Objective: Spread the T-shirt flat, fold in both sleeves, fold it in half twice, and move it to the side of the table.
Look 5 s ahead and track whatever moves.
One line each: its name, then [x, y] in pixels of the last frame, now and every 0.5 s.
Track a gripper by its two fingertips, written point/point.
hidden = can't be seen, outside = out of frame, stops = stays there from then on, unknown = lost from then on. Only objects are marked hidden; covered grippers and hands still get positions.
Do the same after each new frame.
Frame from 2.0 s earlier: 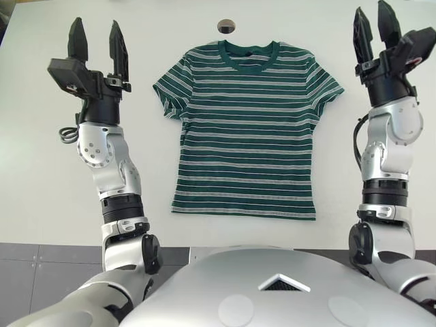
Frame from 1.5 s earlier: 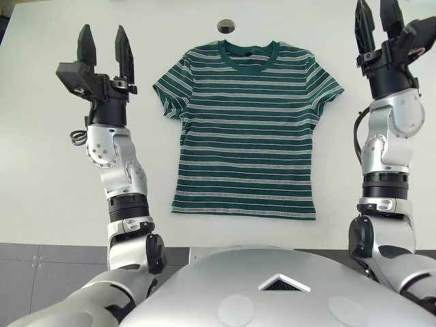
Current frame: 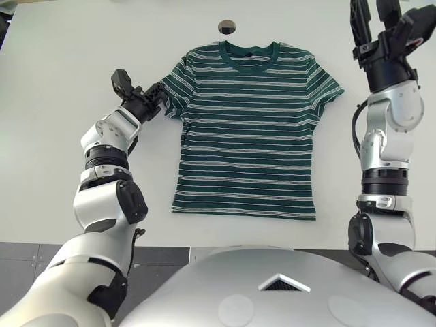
left gripper: [163, 90]/[165, 87] [175, 83]/[177, 80] [188, 76]/[190, 73] [200, 69]/[202, 65] [202, 46]/[208, 40] [170, 4]/[185, 0] [133, 0]/[154, 0] [134, 0]/[155, 0] [133, 3]/[152, 0] [135, 26]/[152, 30] [149, 142]/[155, 161]
right gripper: [355, 0]/[381, 0] [350, 0]/[376, 0] [345, 0]/[371, 0] [340, 0]/[366, 0] [339, 29]/[361, 28] [331, 79]/[343, 78] [314, 89]/[318, 89] [291, 84]/[296, 83] [277, 82]/[282, 80] [294, 114]/[298, 110] [328, 193]/[327, 183]

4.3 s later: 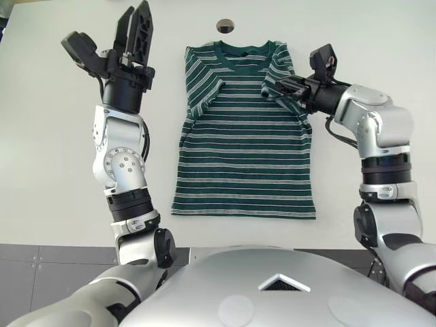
green striped T-shirt: [244, 131] [244, 131] [245, 134] [244, 134] [245, 138] [247, 148] [249, 158] [247, 141] [241, 118] stops
left gripper: [132, 7]/[145, 1] [140, 55]/[163, 74] [168, 194]/[164, 211] [191, 197]/[184, 214] [192, 194]/[186, 209] [197, 213]/[192, 224] [201, 233]/[198, 239] [189, 167]/[188, 171] [174, 91]/[173, 95] [141, 51]/[148, 58] [178, 36]/[184, 50]
right gripper: [275, 84]/[281, 81] [322, 160]/[325, 153] [324, 214]/[321, 201] [312, 214]/[306, 201] [310, 208]/[303, 196] [315, 210]/[311, 200] [321, 212]/[320, 205] [315, 134]/[316, 128] [303, 70]/[305, 65] [306, 52]/[314, 44] [280, 68]/[285, 55]

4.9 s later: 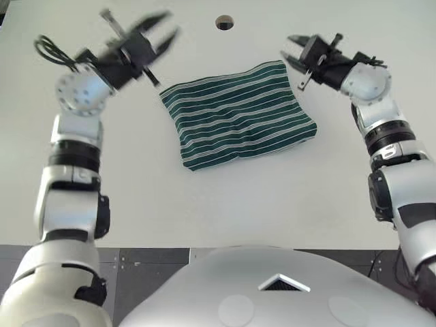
green striped T-shirt: [238, 115] [242, 123] [234, 143] [234, 143] [234, 143] [234, 143] [238, 148] [238, 163] [237, 165] [234, 155] [232, 146]
left gripper: [170, 13]/[179, 29] [206, 130]/[204, 136] [216, 108]/[212, 112] [182, 167]/[181, 182] [184, 177]/[182, 189] [195, 175]/[191, 181] [201, 179]/[197, 182] [193, 176]/[191, 186] [177, 147]/[178, 158] [158, 103]/[162, 110] [139, 58]/[145, 61]
right gripper: [281, 52]/[287, 37] [277, 134]/[275, 127] [243, 166]/[237, 154] [295, 195]/[292, 175] [290, 193]/[287, 178] [271, 184]/[267, 178] [262, 187]/[257, 184] [279, 188]/[276, 179] [276, 180]/[274, 167] [257, 165]/[255, 155] [238, 151]/[235, 142]

